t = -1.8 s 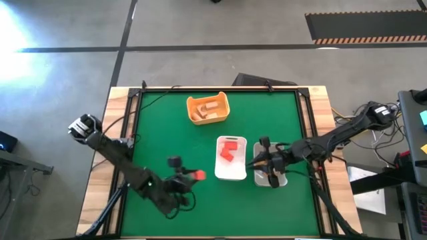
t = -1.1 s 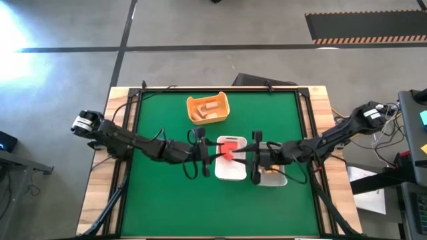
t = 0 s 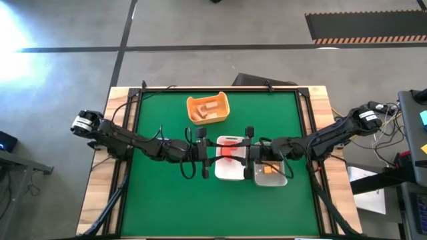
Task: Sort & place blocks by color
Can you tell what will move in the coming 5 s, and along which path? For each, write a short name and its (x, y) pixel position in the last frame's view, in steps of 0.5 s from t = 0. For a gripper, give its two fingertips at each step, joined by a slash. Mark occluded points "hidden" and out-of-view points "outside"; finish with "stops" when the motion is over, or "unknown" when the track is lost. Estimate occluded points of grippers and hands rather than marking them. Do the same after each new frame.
red block: (226, 152) (225, 149) (231, 145) (230, 149) (237, 157) stops
robot's left gripper: (227, 147)/(227, 155) (220, 137)/(224, 151) (208, 131)/(212, 144) (206, 129)/(211, 142) (206, 129)/(211, 143) (206, 132)/(211, 145) (208, 119)/(208, 125) (188, 110)/(188, 110) (176, 112)/(176, 112) (171, 116)/(171, 116) (170, 122)/(170, 122)
robot's right gripper: (224, 153)/(225, 147) (224, 153)/(225, 147) (229, 148)/(229, 142) (228, 151)/(228, 146) (228, 154)/(229, 140) (237, 146)/(238, 136) (249, 114)/(249, 113) (262, 100)/(262, 100) (265, 100)/(265, 100) (273, 89)/(273, 89) (272, 111)/(272, 111)

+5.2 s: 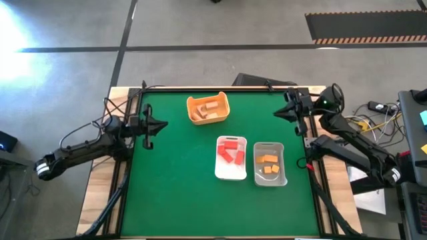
robot's left gripper: (169, 123)/(169, 123) (171, 124)/(171, 124) (174, 125)/(174, 125) (176, 127)/(176, 127) (179, 130)/(179, 130) (181, 133)/(181, 133) (175, 130)/(175, 130) (154, 127)/(154, 127) stops
robot's right gripper: (274, 114)/(274, 114) (279, 117)/(279, 117) (282, 114)/(282, 114) (279, 115)/(279, 115) (274, 120)/(274, 120) (273, 122)/(273, 122) (279, 113)/(279, 113) (281, 111)/(281, 110) (279, 112)/(279, 112) stops

